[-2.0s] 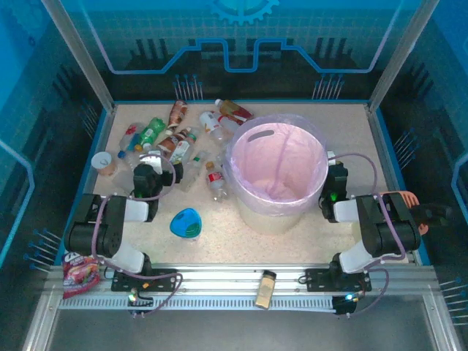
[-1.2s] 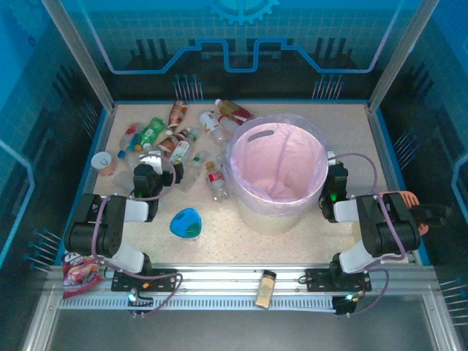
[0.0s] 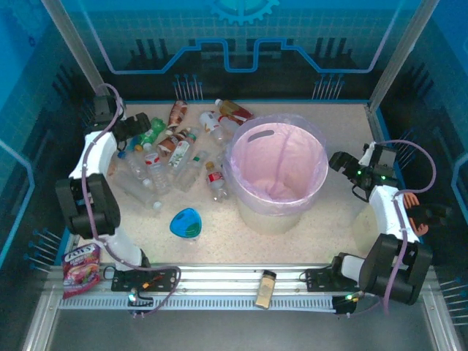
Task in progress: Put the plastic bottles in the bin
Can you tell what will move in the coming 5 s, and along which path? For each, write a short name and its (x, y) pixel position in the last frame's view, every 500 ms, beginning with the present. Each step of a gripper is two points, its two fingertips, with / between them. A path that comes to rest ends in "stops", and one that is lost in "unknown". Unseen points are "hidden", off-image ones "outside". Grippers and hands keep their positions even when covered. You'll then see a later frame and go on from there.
blue-capped bottle with colorful label: (129, 139) (130, 138) (131, 137) (134, 135) (137, 120) (167, 107) (211, 125) (222, 122) (237, 109) (277, 127) (280, 175)
robot's left gripper: (122, 132)/(144, 124) (113, 138)/(134, 131) (120, 141)/(137, 136) (129, 141)/(140, 138) (122, 128)/(133, 125) (181, 111)/(193, 110) (212, 131)/(222, 133) (217, 129)/(227, 132) (191, 136)/(212, 138) (150, 184)/(170, 170) (140, 197)/(162, 180)
robot's right gripper: (334, 161)/(354, 174) (332, 157)/(352, 170) (342, 143)/(362, 155) (341, 143)/(361, 156) (351, 121)/(373, 131) (262, 110)/(281, 106) (218, 110)/(236, 106) (217, 105)/(226, 104) (240, 77)/(249, 75) (278, 113)/(291, 105) (270, 166)/(281, 159)

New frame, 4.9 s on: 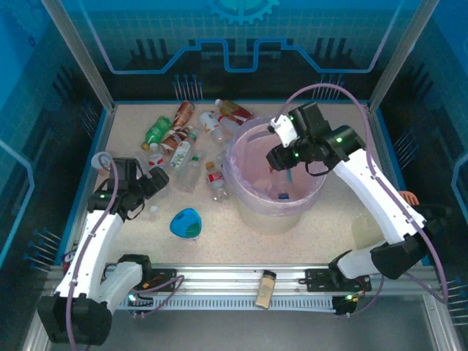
blue-capped bottle with colorful label: (282, 174) (274, 181) (268, 190) stops
frosted bottle with white label: (135, 192) (135, 192) (135, 192) (137, 190) (140, 181) (144, 161) (161, 148) (188, 138) (214, 128) (255, 116) (285, 134)
green bottle with yellow cap: (157, 132) (157, 132) (157, 132) (152, 129) (144, 125) (135, 119) (130, 117) stops
robot's left gripper: (141, 195)/(162, 178) (138, 204)/(159, 187) (131, 215)/(151, 196) (134, 211)/(153, 193) (137, 209)/(150, 195) (135, 189)/(145, 178) (182, 147)/(191, 144) (218, 155)/(226, 158) (217, 151)/(229, 156) (159, 157)/(181, 148) (140, 183)/(162, 168)
robot's right gripper: (271, 159)/(282, 152) (263, 178)/(280, 167) (271, 159)/(294, 145) (272, 159)/(295, 144) (273, 158)/(296, 144) (273, 151)/(296, 139) (248, 131)/(268, 119) (218, 117)/(236, 113) (217, 113)/(228, 111) (245, 78)/(256, 74) (285, 108)/(302, 101)

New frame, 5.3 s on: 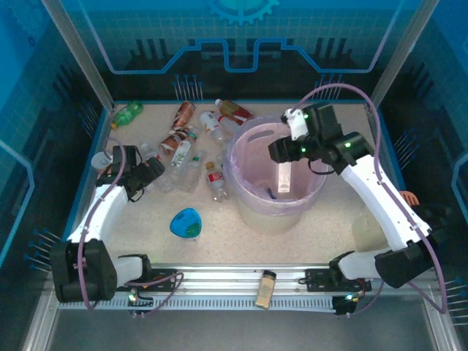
frosted bottle with white label: (284, 173) (279, 181) (281, 188) hidden hidden hidden hidden hidden hidden hidden hidden
clear unlabeled bottle with white cap: (135, 173) (135, 173) (135, 173) (133, 174) (131, 176) (129, 176) (129, 176) (129, 176) (129, 177) (130, 170) (144, 153)
robot's left gripper: (138, 184)/(157, 169) (137, 188)/(154, 173) (136, 192)/(150, 177) (138, 194)/(148, 184) (138, 184)/(145, 176) (164, 154)/(170, 149) (147, 168)/(161, 153) (125, 188)/(137, 166) (128, 185)/(138, 168) (131, 181)/(136, 170) (142, 159)/(148, 149)
robot's right gripper: (272, 149)/(288, 144) (267, 164)/(286, 158) (275, 152)/(298, 146) (277, 150)/(299, 145) (279, 148)/(301, 142) (261, 134)/(281, 125) (252, 129)/(271, 120) (271, 137)/(291, 130) (282, 136)/(303, 131) (285, 135)/(305, 131) (277, 133)/(295, 130)

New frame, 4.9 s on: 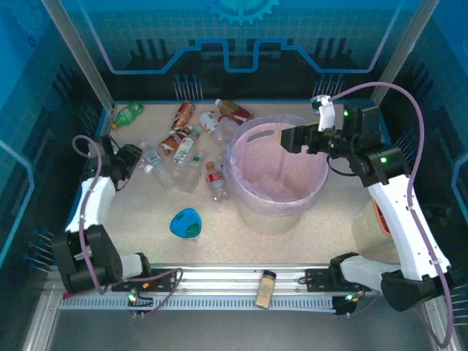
clear unlabeled bottle with white cap: (132, 157) (186, 139) (215, 140) (223, 138) (240, 121) (261, 116) (285, 155) (279, 183) (278, 190) (282, 195) (282, 195)
green bottle with yellow cap: (127, 116) (127, 116) (127, 116) (127, 116) (127, 116) (127, 116) hidden (127, 116) (127, 116) (128, 113) (137, 105)
robot's left gripper: (133, 164)/(138, 153) (192, 142)/(199, 137) (220, 143)/(225, 143) (226, 144)/(231, 144) (218, 144)/(230, 145) (176, 132)/(193, 129) (146, 125)/(168, 119) (127, 125)/(150, 117) (119, 100)/(143, 97) (115, 113)/(138, 109) (123, 126)/(143, 120)
robot's right gripper: (281, 134)/(300, 130) (254, 126)/(268, 123) (222, 121)/(234, 119) (213, 121)/(219, 120) (217, 115)/(222, 113) (261, 87)/(266, 84) (273, 140)/(283, 137) (265, 173)/(274, 169) (260, 177)/(279, 167) (263, 175)/(279, 161) (263, 172)/(279, 160)

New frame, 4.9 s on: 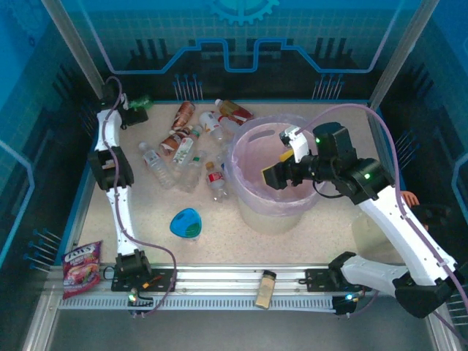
green bottle with yellow cap: (136, 105) (141, 105) (146, 105) (148, 105) (157, 106) (157, 107) (154, 109) (175, 112) (202, 114) (229, 117) (239, 109)
robot's left gripper: (122, 125)/(142, 119) (129, 127)/(141, 122) (118, 102)/(137, 91) (128, 109)/(143, 97) (147, 115)/(163, 106) (151, 117)/(163, 113) (151, 121)/(161, 117) (147, 104)/(156, 96) (206, 112)/(215, 110) (231, 132)/(240, 133) (222, 132)/(239, 132)
robot's right gripper: (263, 172)/(280, 160) (263, 172)/(280, 160) (258, 171)/(275, 161) (259, 173)/(276, 163) (262, 172)/(279, 162) (262, 173)/(279, 163) (264, 171)/(281, 161) (256, 139)/(274, 132) (231, 111)/(250, 110) (228, 97)/(239, 99) (234, 87)/(243, 88)

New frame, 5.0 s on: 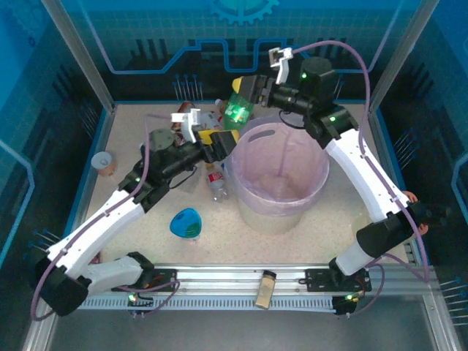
green bottle with yellow cap: (239, 108) (281, 116) (281, 170) (276, 180) (271, 183) (267, 186) (266, 186) (265, 186) (263, 185) stops
water bottle with red and white label: (157, 165) (157, 165) (157, 165) (157, 165) (156, 166) (155, 166) (180, 149) (208, 130) (228, 128) (230, 120) (261, 90)
robot's left gripper: (220, 132)/(237, 133) (159, 163)/(177, 149) (154, 182)/(171, 166) (152, 192)/(172, 178) (153, 183)/(172, 169) (155, 184)/(168, 174) (155, 166)/(166, 158) (205, 153)/(215, 152) (227, 156)/(236, 158) (219, 152)/(236, 157) (180, 154)/(202, 150)
robot's right gripper: (235, 84)/(244, 86) (275, 89)/(288, 86) (268, 153)/(282, 148) (266, 172)/(280, 168) (271, 164)/(293, 155) (281, 154)/(302, 146) (276, 141)/(296, 135) (243, 120)/(262, 115) (224, 113)/(238, 112) (226, 107)/(235, 106) (265, 70)/(274, 69)

